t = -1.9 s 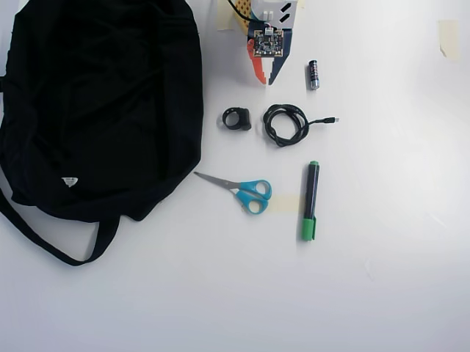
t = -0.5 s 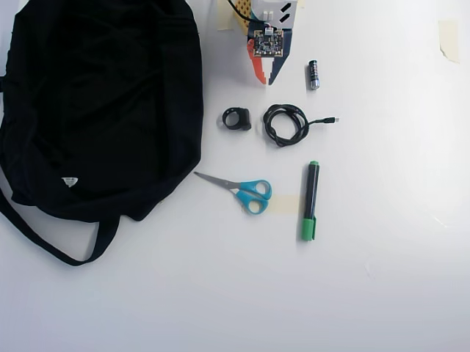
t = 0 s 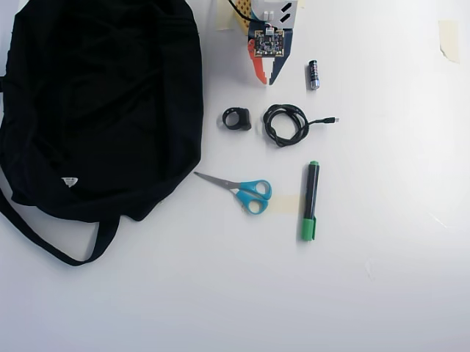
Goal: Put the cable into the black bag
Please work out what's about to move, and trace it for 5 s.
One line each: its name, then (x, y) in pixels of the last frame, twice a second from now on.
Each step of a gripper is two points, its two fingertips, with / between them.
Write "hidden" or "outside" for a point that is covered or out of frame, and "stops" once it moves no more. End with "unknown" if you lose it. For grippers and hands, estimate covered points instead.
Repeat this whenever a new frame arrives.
orange and blue gripper: (266, 84)/(270, 84) (282, 95)/(287, 95) (305, 118)/(311, 117) (308, 144)/(316, 145) (308, 174)/(318, 174) (301, 186)/(311, 187) (289, 186)/(299, 187) (276, 186)/(286, 188) (268, 186)/(278, 188) (265, 189)/(274, 191) (301, 175)/(308, 175)

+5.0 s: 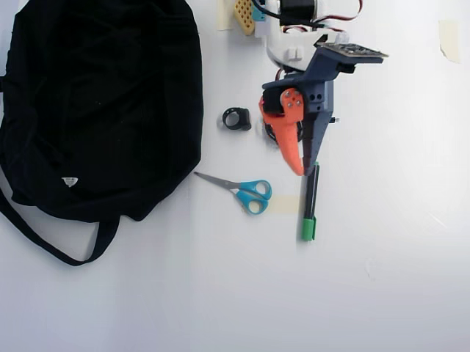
orange and blue gripper: (301, 175)/(308, 175) (344, 122)/(350, 120) (335, 105)/(341, 103) (327, 88)/(331, 85) (314, 80)/(318, 76) (300, 85)/(310, 79) (283, 95)/(306, 83) (269, 113)/(300, 94) (260, 134)/(294, 109) (254, 141)/(290, 116) (253, 149)/(287, 122)

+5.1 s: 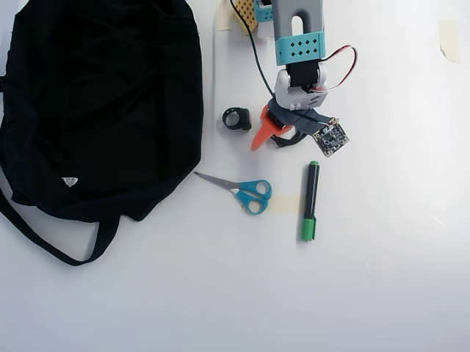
coiled black cable: (289, 125) (289, 125) (289, 125) (289, 125) (293, 123) (296, 119) (298, 115) (303, 120) (309, 111) (288, 117) (266, 122)
orange and blue gripper: (253, 150)/(287, 123) (253, 151)/(287, 125) (252, 151)/(286, 125) (265, 142)/(286, 125) (271, 139)/(284, 125) (277, 134)/(285, 125) (283, 129)/(286, 125) (287, 133)/(292, 129) (295, 125)/(299, 121) (271, 126)/(276, 124) (247, 126)/(253, 127)

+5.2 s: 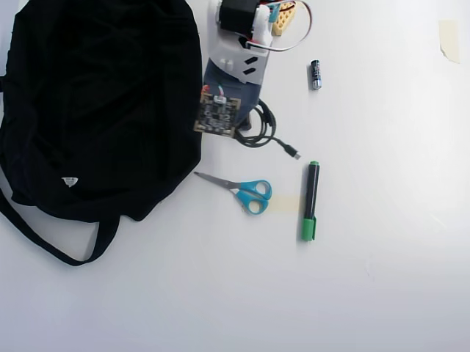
coiled black cable: (258, 125) (184, 117) (112, 76) stops
orange and blue gripper: (238, 126)/(244, 128) (168, 103)/(173, 108) (100, 60)/(104, 63) (166, 81)/(176, 86) (242, 77)/(251, 80) (264, 64)/(271, 65) (270, 70)/(277, 70) (271, 80)/(276, 81) stops

